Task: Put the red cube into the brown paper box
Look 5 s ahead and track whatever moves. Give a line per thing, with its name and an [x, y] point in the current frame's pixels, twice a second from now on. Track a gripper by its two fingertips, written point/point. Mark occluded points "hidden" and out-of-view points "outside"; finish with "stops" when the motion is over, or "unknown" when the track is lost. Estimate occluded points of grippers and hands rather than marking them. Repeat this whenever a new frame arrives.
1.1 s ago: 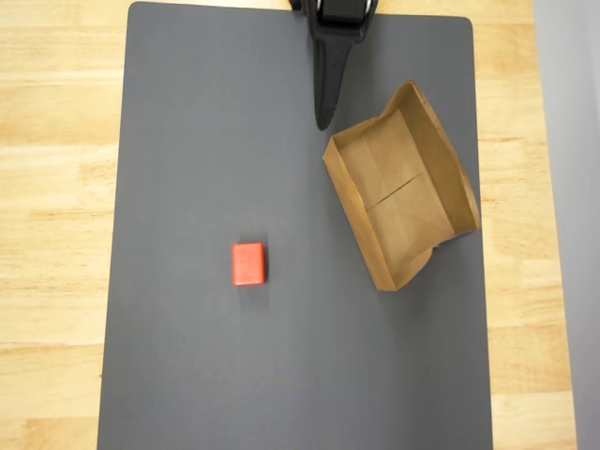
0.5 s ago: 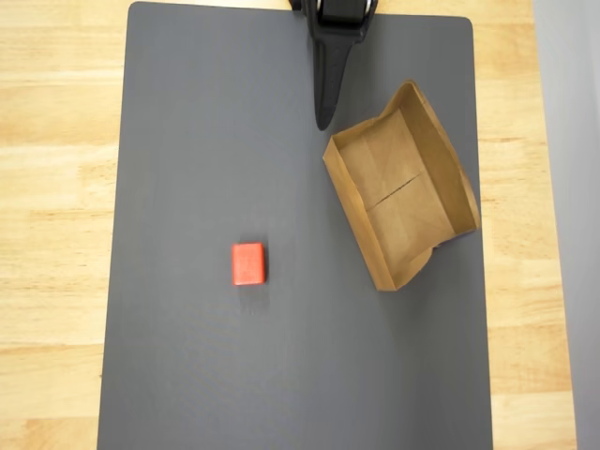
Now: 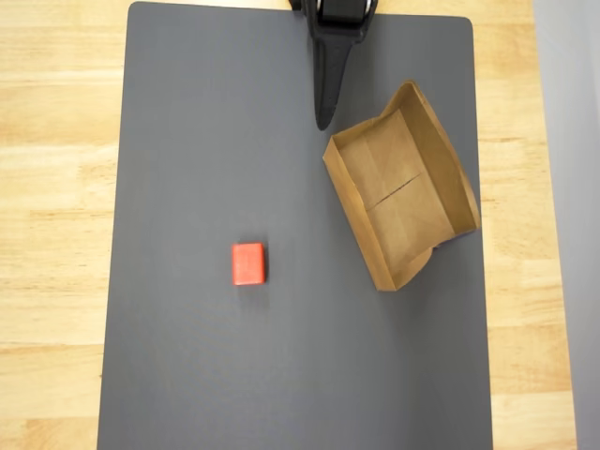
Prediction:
black robot gripper: [322, 127]/[323, 120] [322, 127]/[323, 120] [322, 127]/[323, 120] [319, 128]/[321, 121] [316, 130]/[317, 123] [313, 131]/[314, 126] [297, 137]/[297, 135] [273, 146]/[271, 150] [251, 186]/[246, 205] [240, 219]/[231, 270] [246, 235]/[240, 301]

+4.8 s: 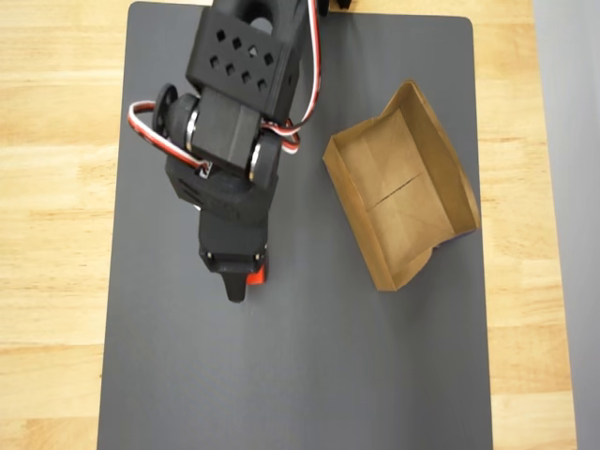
red cube: [248, 263] hidden hidden [257, 277] [325, 230] [397, 180] [405, 226] [407, 255] stops
brown paper box: [401, 187] [401, 187] [401, 187] [401, 187] [401, 187] [401, 187] [401, 187] [406, 197] stops
black robot gripper: [244, 232]/[236, 299] [249, 239]/[246, 303] [249, 244]/[246, 295] [255, 256]/[254, 301] [321, 217]/[336, 257] [388, 169]/[417, 201] [387, 169]/[437, 205] [380, 176]/[402, 191] [364, 165]/[376, 168] [348, 149]/[356, 144] [331, 134]/[337, 120]

